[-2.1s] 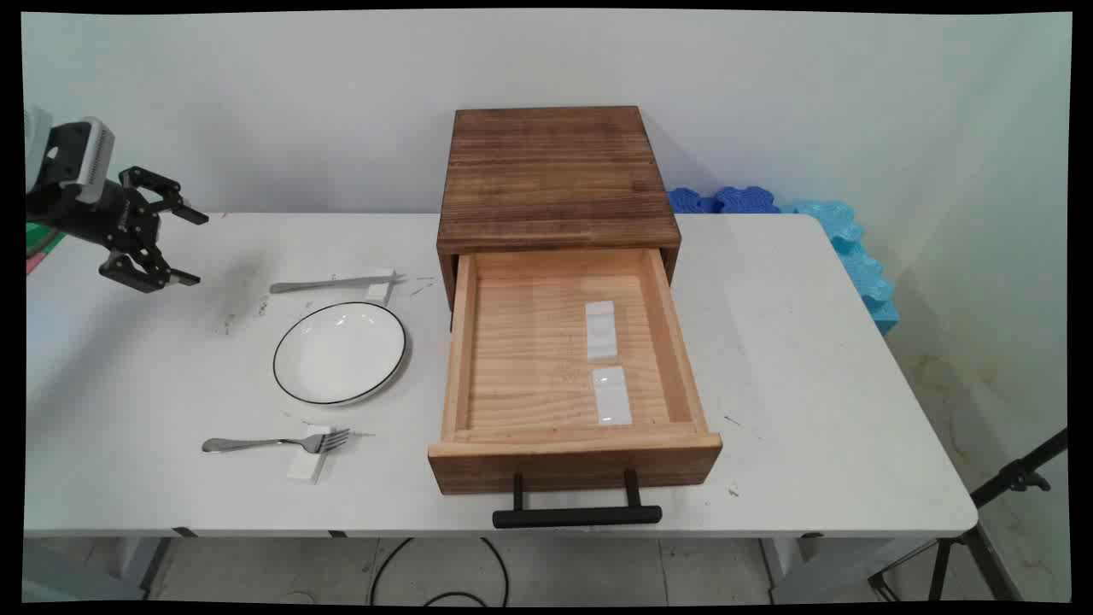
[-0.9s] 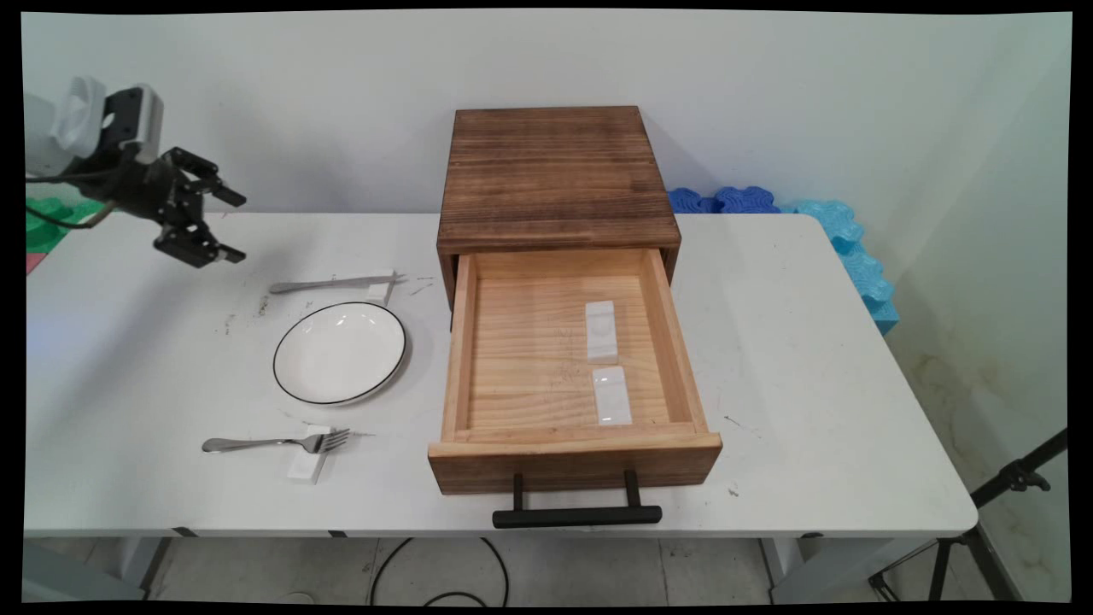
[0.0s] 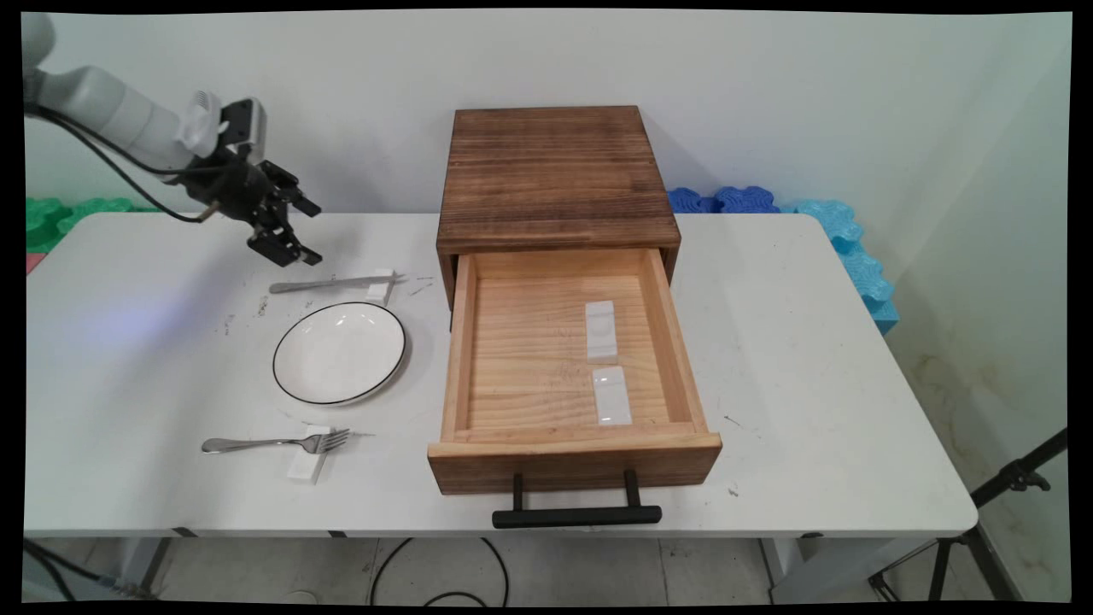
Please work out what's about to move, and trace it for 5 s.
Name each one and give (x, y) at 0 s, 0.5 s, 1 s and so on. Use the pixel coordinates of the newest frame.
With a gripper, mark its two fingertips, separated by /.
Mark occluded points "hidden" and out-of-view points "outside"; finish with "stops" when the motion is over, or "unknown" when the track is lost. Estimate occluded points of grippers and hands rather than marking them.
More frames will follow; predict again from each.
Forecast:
silver table knife: (338, 282) (338, 282) (338, 282) (338, 282) (338, 282) (338, 281) (338, 281) (338, 280) (338, 280) (334, 276) (319, 270)
black robot gripper: (319, 212)/(319, 260) (329, 223)/(325, 270) (339, 234)/(331, 280) (341, 241)/(331, 286) (342, 246)/(331, 291) (343, 255)/(334, 290) (345, 265)/(339, 288) (347, 274)/(343, 285) (345, 275)/(342, 285) (341, 272)/(337, 283) (327, 268)/(324, 278)

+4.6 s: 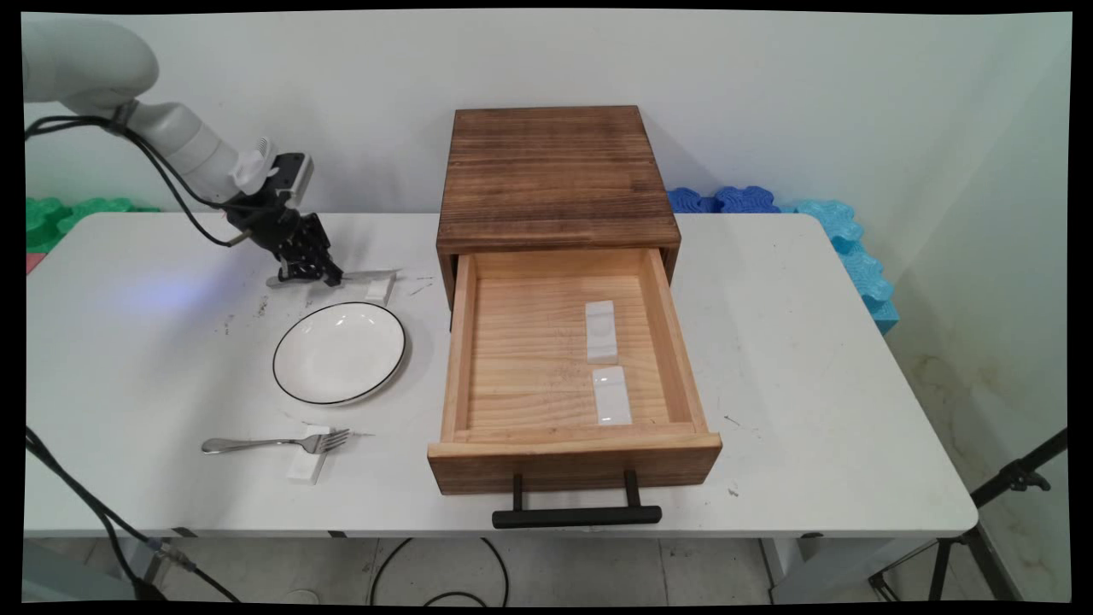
silver table knife: (333, 275) (316, 269) (299, 267) (292, 263) (289, 256) (303, 242) (347, 225) (414, 214) (470, 216) (525, 236) (555, 261)
black robot gripper: (340, 272)/(336, 282) (324, 267)/(321, 278) (309, 264)/(306, 274) (302, 259)/(298, 270) (299, 253)/(296, 264) (314, 239)/(311, 251) (359, 222)/(355, 234) (422, 212)/(419, 226) (476, 214)/(474, 228) (532, 232)/(528, 244) (562, 259)/(561, 271)

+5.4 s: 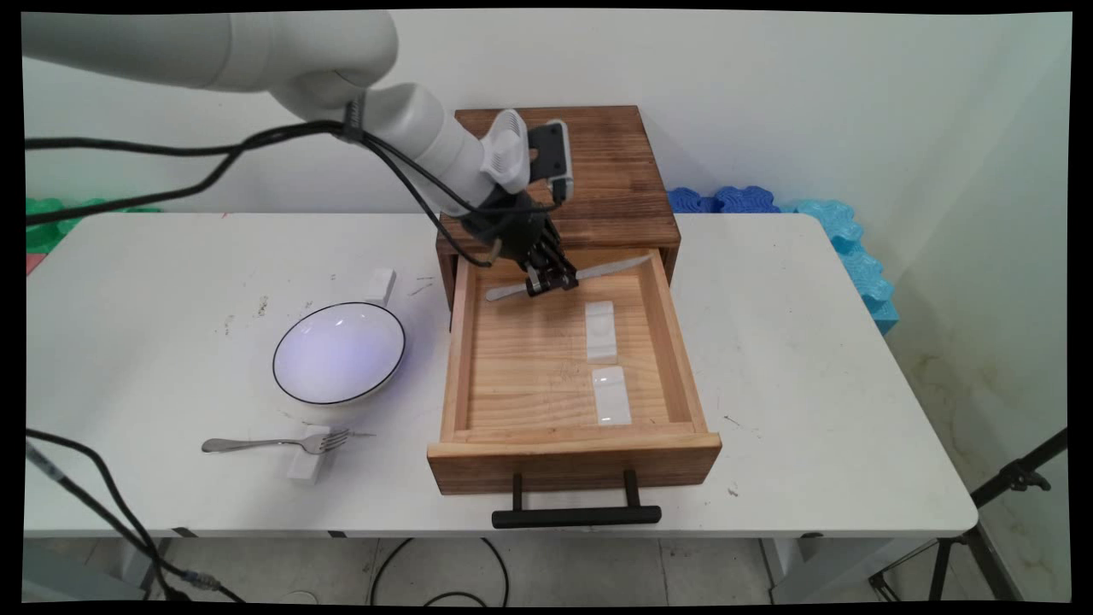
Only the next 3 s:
silver table knife: (569, 277) (575, 290) (576, 299) (576, 308) (576, 313) (574, 319) (572, 323)
black robot gripper: (576, 275)/(574, 285) (582, 286)/(580, 298) (582, 296)/(581, 307) (582, 304)/(581, 315) (582, 310)/(581, 320) (582, 306)/(582, 332) (582, 297)/(584, 343)

